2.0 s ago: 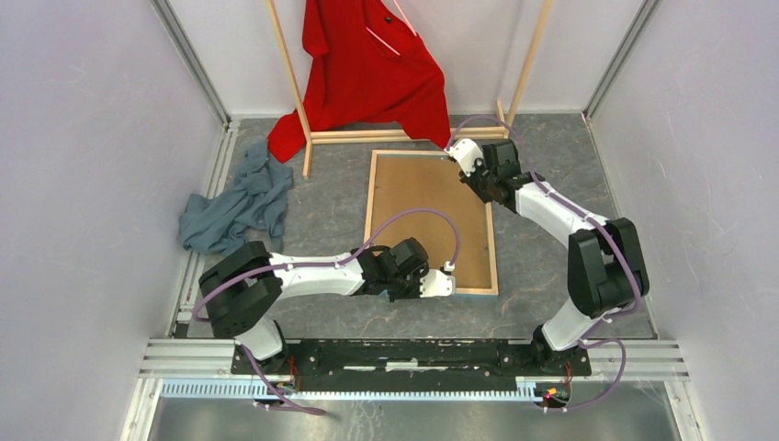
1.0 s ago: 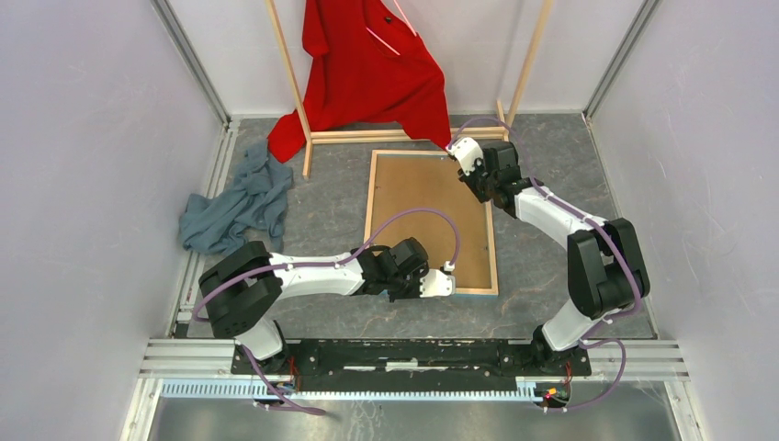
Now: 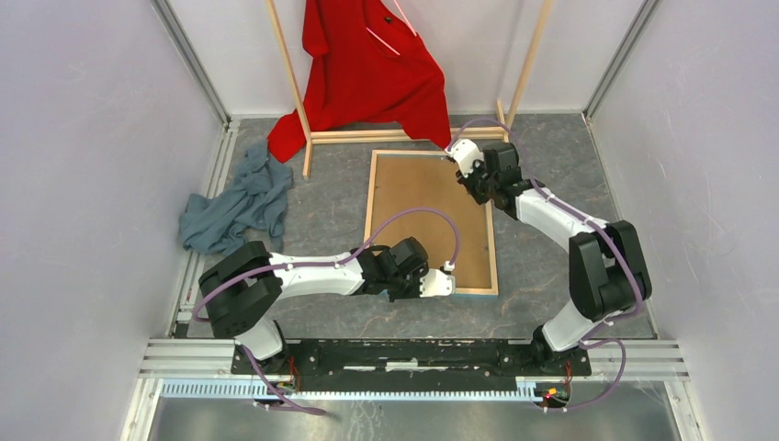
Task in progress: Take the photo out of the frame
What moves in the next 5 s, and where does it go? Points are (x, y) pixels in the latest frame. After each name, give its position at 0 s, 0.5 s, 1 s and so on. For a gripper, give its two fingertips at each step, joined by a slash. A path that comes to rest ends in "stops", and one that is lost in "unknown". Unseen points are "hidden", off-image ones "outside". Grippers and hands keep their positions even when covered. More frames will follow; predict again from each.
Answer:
thin screwdriver: (452, 167) (472, 208) (478, 226) (484, 236) (484, 237) (484, 234) (490, 234) stops
robot's right gripper: (470, 189)/(473, 186) (484, 211)/(487, 207) (489, 229)/(492, 225) (491, 236)/(493, 232) (492, 239)/(494, 235) (491, 238)/(494, 234) (495, 234)/(498, 231) stops

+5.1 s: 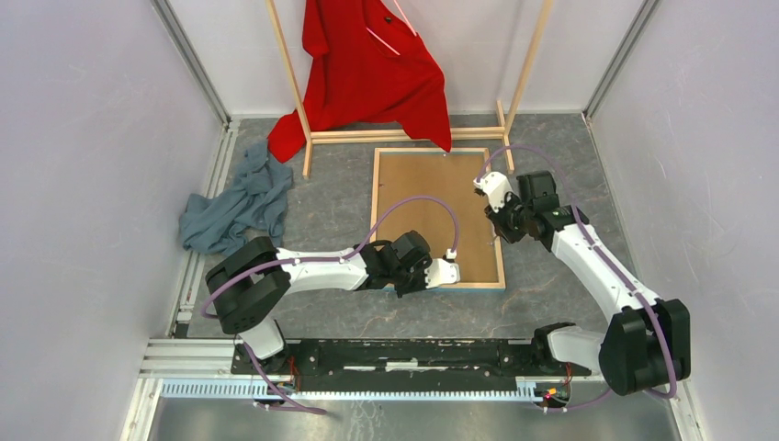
thin screwdriver: (494, 231) (493, 232) (493, 232) (493, 236) (491, 236) (487, 234) (481, 233) stops
robot's left gripper: (420, 283)/(420, 287) (420, 282)/(421, 286) (421, 282)/(421, 286) (420, 281)/(421, 285) (420, 280)/(421, 284) (420, 280)/(421, 284) (420, 280)/(421, 284) (418, 261)/(422, 286) (378, 222)/(396, 245) (364, 197)/(380, 203) (370, 208)/(383, 210)
robot's right gripper: (497, 230)/(501, 227) (496, 232)/(499, 228) (495, 232)/(499, 229) (495, 236)/(498, 232) (492, 233)/(495, 229) (487, 230)/(490, 227) (478, 233)/(481, 230) stops

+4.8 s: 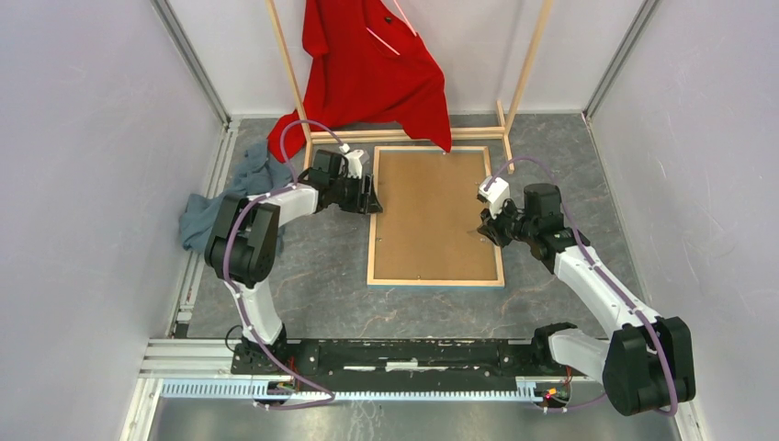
thin screwdriver: (480, 230) (477, 229) (459, 197) (407, 181) (393, 173) stops
robot's right gripper: (479, 228)/(482, 224) (479, 227)/(482, 223) (462, 197)/(465, 194) (410, 177)/(413, 174) (396, 167)/(398, 164) (398, 169)/(401, 167) (396, 157)/(399, 155) (399, 161)/(402, 160) stops

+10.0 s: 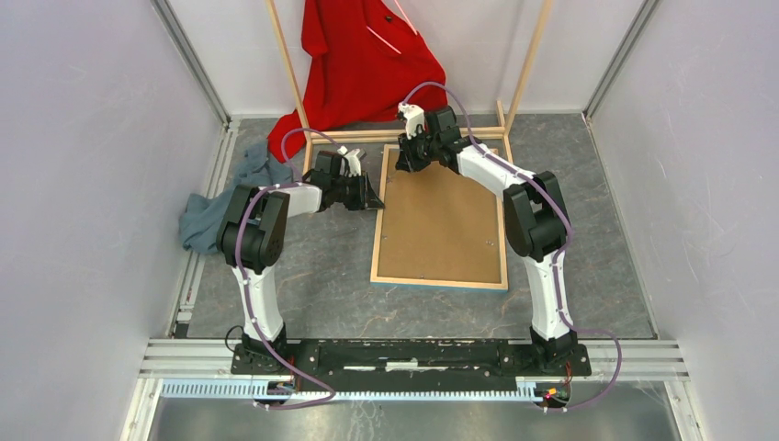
thin screwdriver: (397, 172) (397, 172) (397, 174) (396, 177) (396, 178) (399, 178) (416, 198) (412, 211) (400, 218) stops
robot's right gripper: (398, 167)/(401, 165) (397, 167)/(400, 165) (397, 168)/(400, 166) (396, 174)/(399, 171) (398, 175)/(400, 172) (400, 172)/(403, 169) (421, 191)/(423, 187) (411, 219)/(413, 216) (400, 215)/(402, 213) stops

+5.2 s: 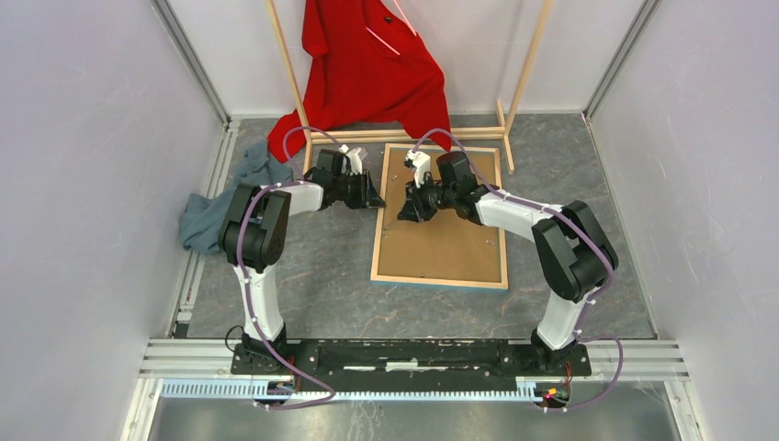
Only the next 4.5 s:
thin screwdriver: (397, 222) (402, 212) (396, 198) (403, 220) stops
robot's right gripper: (400, 215)/(402, 213) (407, 211)/(409, 209) (399, 195)/(401, 193) (411, 209)/(413, 207) (414, 207)/(416, 205) (408, 216)/(411, 215) (406, 215)/(408, 214) stops

